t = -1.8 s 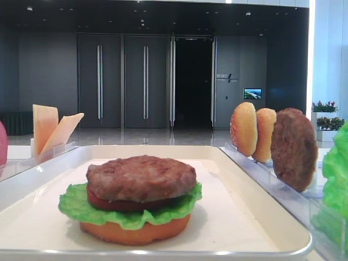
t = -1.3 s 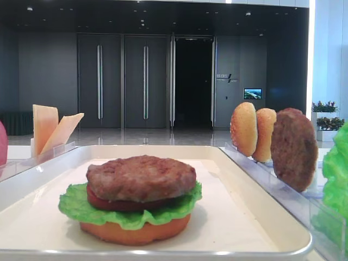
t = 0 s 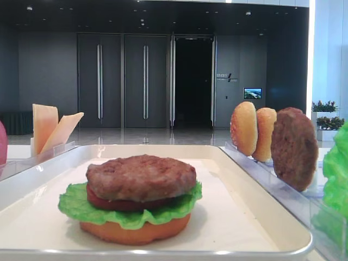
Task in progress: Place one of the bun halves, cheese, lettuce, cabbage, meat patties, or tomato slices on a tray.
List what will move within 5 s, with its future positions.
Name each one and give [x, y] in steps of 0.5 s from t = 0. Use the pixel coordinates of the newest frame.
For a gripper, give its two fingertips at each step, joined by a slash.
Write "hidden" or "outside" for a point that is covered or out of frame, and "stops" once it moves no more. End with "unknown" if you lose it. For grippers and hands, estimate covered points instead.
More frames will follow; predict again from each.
robot's left gripper: outside outside/[9, 70] outside/[18, 86] [39, 85]/[67, 85] [60, 98]/[89, 98] [64, 112]/[93, 113] [62, 124]/[91, 125] [58, 127]/[87, 129] [61, 130]/[83, 131] [67, 133]/[77, 134] [71, 132]/[73, 133]

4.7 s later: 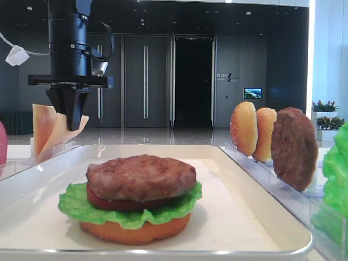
orange cheese slice: [63, 134] [63, 133] [70, 114] [87, 82] [63, 64] [78, 68] [98, 73] [132, 84] [138, 97] [143, 110] [146, 124]
robot's left gripper: [70, 133]/[73, 133] [71, 131]/[73, 131] [72, 104]/[74, 104] [87, 72]/[89, 72] [63, 55]/[65, 54] [67, 50]/[70, 49] [102, 58]/[104, 56] [128, 72]/[131, 69] [135, 84]/[137, 81] [144, 100]/[146, 97] [140, 104]/[143, 101]

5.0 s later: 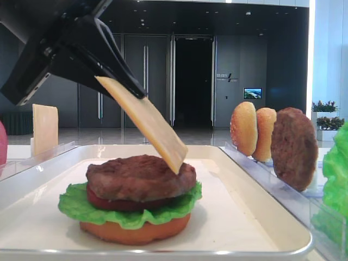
orange cheese slice: [146, 123] [147, 132] [145, 134] [139, 140] [134, 145] [128, 151] [125, 158] [124, 165] stops
robot's left gripper: [140, 104]/[143, 100] [140, 112]/[142, 109] [136, 116]/[144, 108] [133, 120]/[147, 104] [118, 134]/[145, 107] [111, 141]/[147, 106] [89, 150]/[135, 112] [70, 139]/[118, 105] [14, 99]/[61, 80] outside/[36, 50] outside/[13, 48]

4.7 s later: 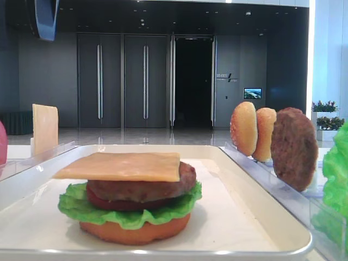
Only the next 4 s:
robot's left gripper: outside/[39, 45] outside outside outside outside stops

